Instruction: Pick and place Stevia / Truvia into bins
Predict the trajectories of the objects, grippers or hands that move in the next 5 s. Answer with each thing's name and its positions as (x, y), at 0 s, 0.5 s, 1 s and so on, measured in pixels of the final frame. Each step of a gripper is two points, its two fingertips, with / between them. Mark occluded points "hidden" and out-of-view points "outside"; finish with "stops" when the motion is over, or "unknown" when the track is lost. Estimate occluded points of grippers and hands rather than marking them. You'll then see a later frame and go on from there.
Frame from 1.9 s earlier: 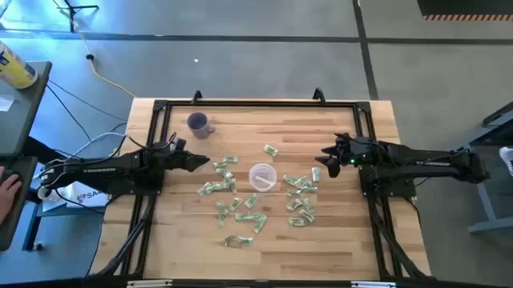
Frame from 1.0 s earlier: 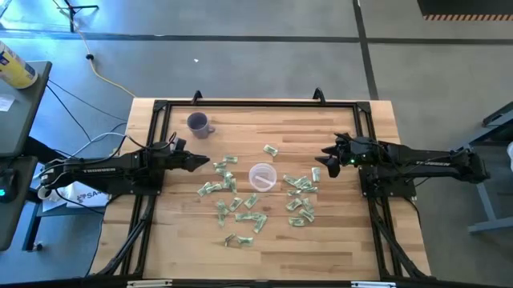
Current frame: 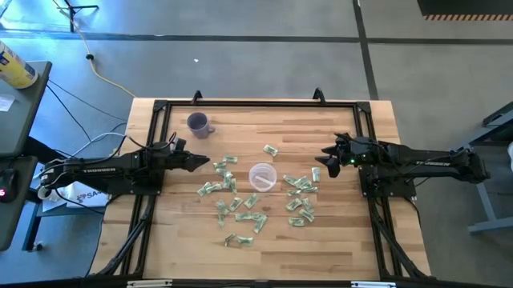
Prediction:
green sweetener packet 1: (270, 150) (270, 150) (270, 150) (270, 150) (270, 150) hidden hidden hidden hidden (261, 184) (261, 184)
robot's left gripper: (206, 158)/(210, 160) (207, 158)/(210, 158) (207, 146)/(208, 142) (206, 137)/(204, 136) (208, 150)/(210, 152) (207, 152)/(210, 154) (207, 152)/(210, 154) (207, 152)/(210, 154) (208, 159)/(210, 161) (208, 162)/(210, 164) (207, 163)/(210, 165)
robot's right gripper: (315, 158)/(320, 151) (315, 158)/(320, 151) (314, 149)/(320, 145) (290, 149)/(296, 141) (273, 151)/(277, 141) (268, 155)/(271, 146) (274, 148)/(274, 147) (263, 152)/(263, 152) (265, 178)/(265, 177) (275, 169)/(273, 158) (287, 182)/(287, 171)

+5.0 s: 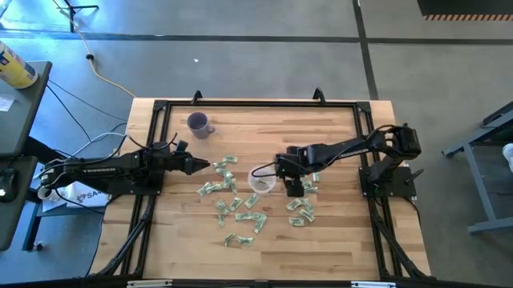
robot's left gripper: (207, 163)/(210, 165) (207, 161)/(210, 164) (207, 161)/(210, 163) (207, 158)/(210, 159) (208, 160)/(210, 161) (214, 150)/(217, 156) (230, 146)/(232, 153) (230, 148)/(231, 159) (232, 154)/(232, 162) (231, 156)/(231, 159) (252, 156)/(252, 156)
robot's right gripper: (287, 182)/(287, 171) (287, 183)/(290, 175) (286, 165)/(286, 165) (265, 163)/(265, 163) (268, 170)/(269, 167) (295, 183)/(297, 171) (300, 168)/(303, 156) (298, 155)/(302, 144) (299, 161)/(303, 150) (301, 163)/(306, 152) (315, 170)/(319, 159)

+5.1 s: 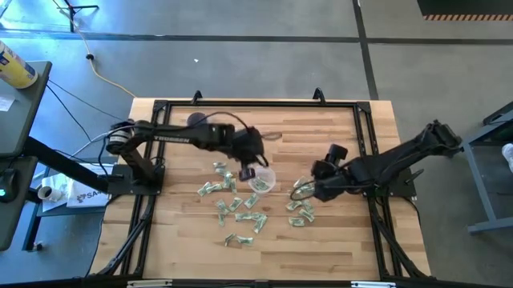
green sweetener packet 4: hidden (316, 174) hidden (316, 174) (316, 174) hidden hidden hidden hidden (261, 182) (261, 182)
robot's left gripper: (258, 163)/(258, 163) (263, 173)/(265, 179) (243, 162)/(246, 171) (222, 146)/(226, 153) (220, 141)/(223, 147) (221, 141)/(224, 146) (217, 157)/(220, 161) (208, 165)/(212, 169) (214, 165)/(220, 172) (220, 156)/(223, 163) (221, 161)/(224, 168)
robot's right gripper: (315, 173)/(320, 161) (323, 174)/(329, 163) (320, 167)/(330, 161) (313, 175)/(322, 170) (312, 179)/(322, 175) (315, 170)/(317, 169) (290, 157)/(290, 157) (265, 173)/(265, 173) (268, 165)/(270, 153) (284, 156)/(288, 144) (286, 159)/(291, 147)

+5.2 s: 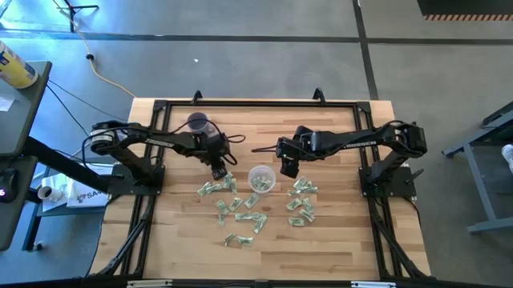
green sweetener packet 6: (301, 182) (301, 182) (301, 182) (301, 182) (301, 182) (301, 182) (301, 182) (301, 182) (300, 181) (289, 179) (267, 177)
robot's left gripper: (221, 160)/(224, 167) (225, 162)/(225, 162) (255, 164)/(255, 164) (266, 175)/(267, 177) (252, 168)/(255, 178) (234, 154)/(236, 161) (230, 158)/(233, 164) (237, 154)/(239, 160) (235, 154)/(238, 160) (230, 154)/(233, 159) (214, 166)/(219, 171)
robot's right gripper: (286, 158)/(291, 146) (286, 156)/(291, 144) (307, 158)/(315, 146) (313, 177)/(320, 165) (309, 185)/(312, 172) (302, 183)/(302, 171) (300, 188)/(299, 175) (301, 188)/(300, 176) (302, 185)/(302, 179) (296, 168)/(296, 168) (269, 175)/(269, 174)

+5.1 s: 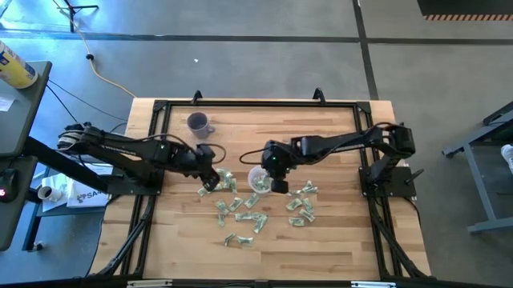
green sweetener packet 7: (224, 172) (224, 172) (224, 172) (224, 172) hidden hidden hidden (233, 177) (246, 177) (260, 178) hidden
robot's left gripper: (212, 170)/(217, 175) (210, 174)/(215, 178) (223, 170)/(224, 177) (220, 167)/(219, 174) (222, 164)/(220, 174) (223, 171)/(222, 182) (222, 175)/(222, 179) (234, 165)/(234, 166) (241, 170)/(241, 171) (259, 177)/(259, 177) (262, 178)/(262, 180)
robot's right gripper: (266, 177)/(266, 174) (275, 165)/(276, 153) (297, 173)/(299, 161) (305, 176)/(308, 163) (304, 179)/(307, 167) (305, 182)/(308, 169) (304, 181)/(308, 169) (304, 180)/(308, 167) (310, 188)/(314, 175) stops

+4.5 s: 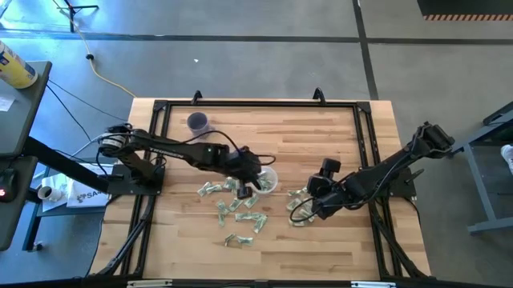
robot's left gripper: (259, 177)/(259, 177) (262, 178)/(262, 180) (253, 173)/(255, 183) (238, 169)/(241, 176) (229, 178)/(234, 183) (227, 176)/(233, 181) (233, 181)/(239, 185) (236, 184)/(244, 189) (242, 184)/(243, 185) (273, 164)/(274, 164) (265, 170)/(270, 177)
robot's right gripper: (310, 188)/(314, 175) (310, 184)/(314, 172) (310, 184)/(313, 172) (308, 176)/(312, 163) (309, 176)/(314, 165) (307, 171)/(313, 159) (312, 170)/(317, 159) (318, 170)/(321, 158) (323, 160)/(327, 148) (336, 155)/(342, 143) (330, 168)/(332, 155)

